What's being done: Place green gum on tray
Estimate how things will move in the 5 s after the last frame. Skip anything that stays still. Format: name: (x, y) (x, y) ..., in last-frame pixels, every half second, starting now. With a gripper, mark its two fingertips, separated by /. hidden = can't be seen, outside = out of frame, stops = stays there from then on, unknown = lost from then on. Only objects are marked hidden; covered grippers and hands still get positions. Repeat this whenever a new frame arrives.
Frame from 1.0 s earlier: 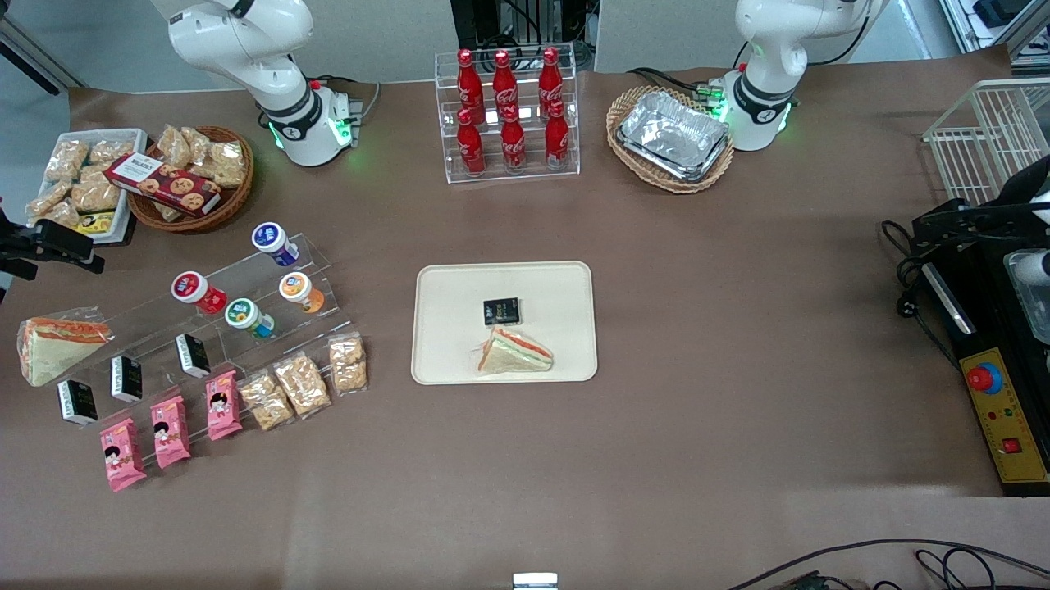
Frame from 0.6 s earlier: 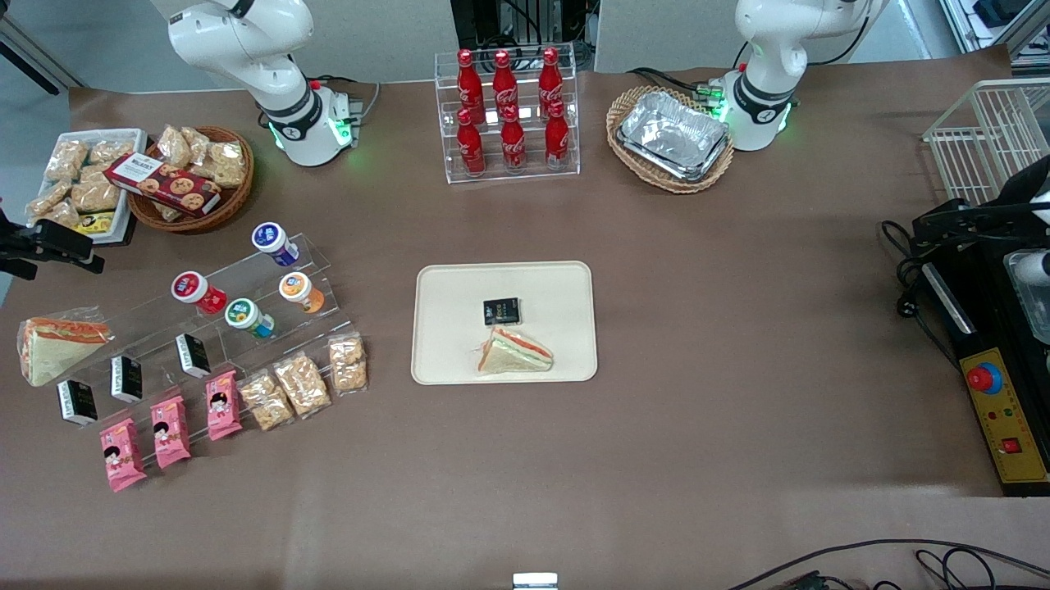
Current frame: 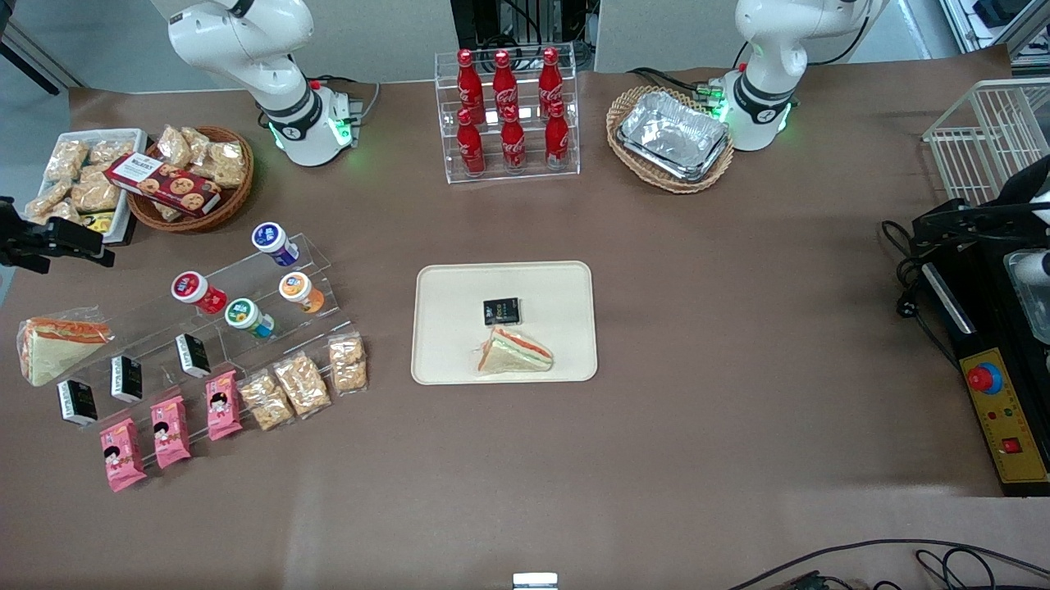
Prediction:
green-lidded gum bottle: (249, 316) (249, 316) (249, 316) (249, 316) (248, 315) (234, 310) (220, 304) (205, 295) (168, 268) (281, 255) (388, 287)
gripper: (53, 267)/(112, 261) (92, 267)/(145, 260) (163, 292)/(213, 282) (196, 303)/(243, 293) (213, 317)/(258, 308) (225, 317)/(268, 308) (233, 319)/(261, 312) (181, 290)/(212, 282) (141, 260)/(175, 250) (254, 243)/(289, 240) (386, 278)/(417, 278)

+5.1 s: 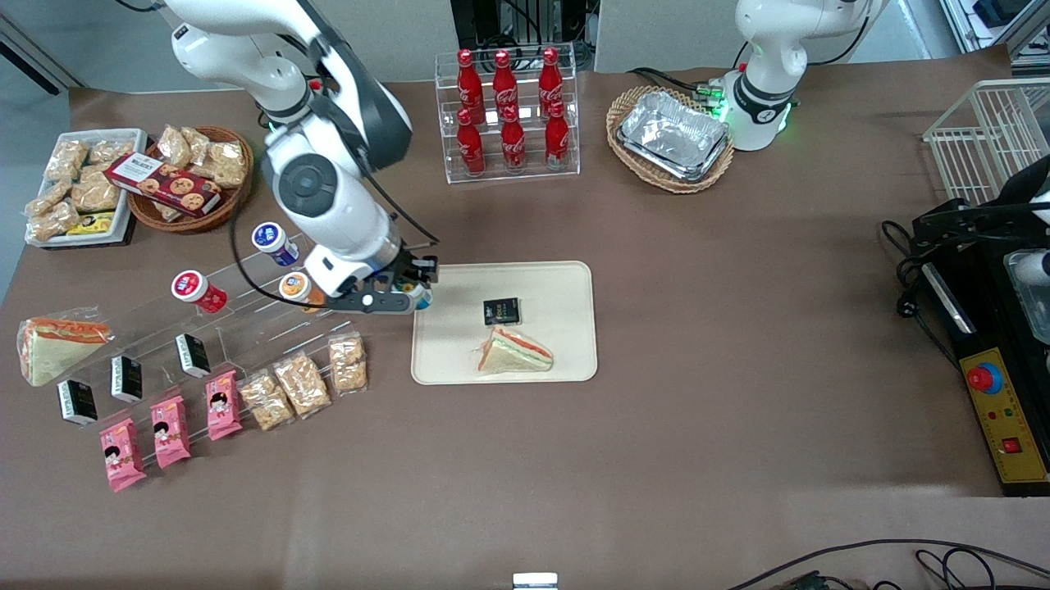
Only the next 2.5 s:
green-lidded gum bottle: (410, 295) (426, 305) stops
gripper: (400, 284)/(430, 284) (414, 299)/(441, 300) (424, 300)/(450, 301) (416, 302)/(457, 304) (305, 299)/(352, 293) (178, 288)/(229, 280)

